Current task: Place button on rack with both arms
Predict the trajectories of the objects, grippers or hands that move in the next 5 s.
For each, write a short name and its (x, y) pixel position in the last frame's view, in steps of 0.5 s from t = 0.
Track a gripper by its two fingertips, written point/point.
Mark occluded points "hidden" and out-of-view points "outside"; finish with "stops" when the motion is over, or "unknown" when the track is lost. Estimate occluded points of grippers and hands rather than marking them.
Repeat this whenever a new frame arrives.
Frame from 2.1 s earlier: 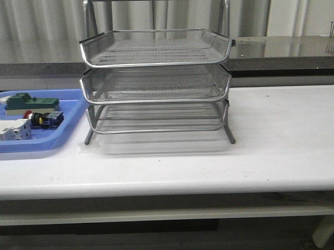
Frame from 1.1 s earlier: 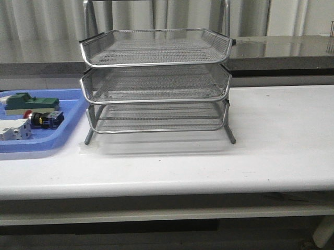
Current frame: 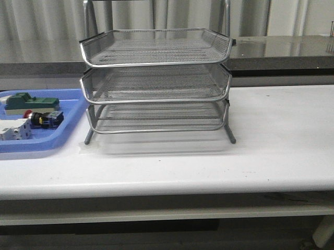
silver mesh rack tray: (156, 84) (156, 84) (156, 84) (156, 84) (156, 84) (156, 84) (156, 84) (156, 84) (155, 84) (154, 88) (154, 104)
robot's right gripper: outside (302, 65)/(320, 80) (260, 67)/(276, 79) (247, 76)/(262, 87) (244, 68)/(258, 80) (232, 90)/(244, 102) (218, 94)/(230, 106) (210, 80)/(220, 91) (210, 90)/(214, 93) (213, 104)/(216, 108) (230, 133)/(234, 138)

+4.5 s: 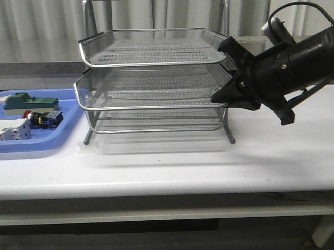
silver mesh rack tray: (154, 88) (154, 104) stops
robot's right gripper: (213, 104)/(216, 108) (230, 133)/(234, 138) (223, 133)/(243, 153) (245, 95)/(268, 114) (293, 61)/(322, 80) outside outside stops

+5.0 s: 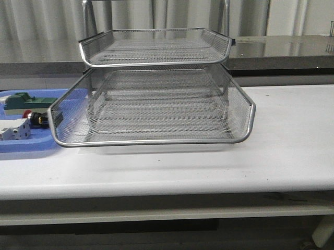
red-capped push button switch: (43, 119) (43, 119) (43, 119) (43, 119) (43, 119) (43, 119) (42, 118) (42, 116) (42, 117) (39, 75) (27, 36)
robot's left gripper: outside outside outside (5, 40)/(19, 53) (29, 85)/(38, 98) (36, 104)/(43, 116) (40, 107)/(46, 120) (44, 111)/(51, 124) (47, 120)/(51, 128) (46, 78)/(51, 82) (27, 26)/(35, 30)

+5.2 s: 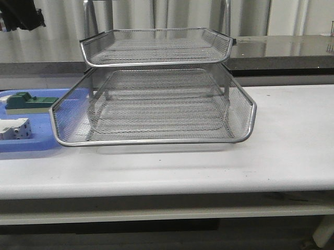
red-capped push button switch: (19, 21) (68, 23) (136, 60) (159, 100) (161, 109) stops
robot's left gripper: (21, 21)/(29, 25) (76, 14)/(83, 17) (158, 73)/(165, 79) (162, 82)/(174, 93) (164, 80)/(179, 91) (99, 7)/(116, 9) outside outside outside stops

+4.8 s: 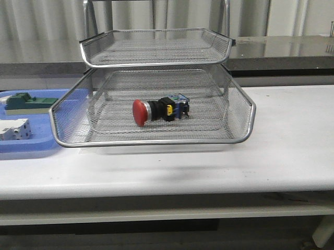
red-capped push button switch: (161, 109) (161, 109) (161, 109) (161, 109) (161, 109) (161, 107) (164, 98) (164, 80) stops
silver mesh rack tray: (153, 106) (153, 106) (153, 106) (153, 106) (153, 106) (153, 104) (156, 97) (157, 83) stops
robot's right gripper: outside outside outside (294, 143)/(294, 143) (196, 173)/(196, 173) (174, 174)/(174, 174) (182, 144)/(182, 144) (191, 108)/(191, 108) (191, 102)/(191, 102) (233, 72)/(233, 72) outside

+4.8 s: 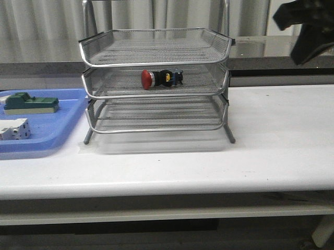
robot's right gripper: (302, 57)/(302, 57) outside outside outside outside outside outside stops

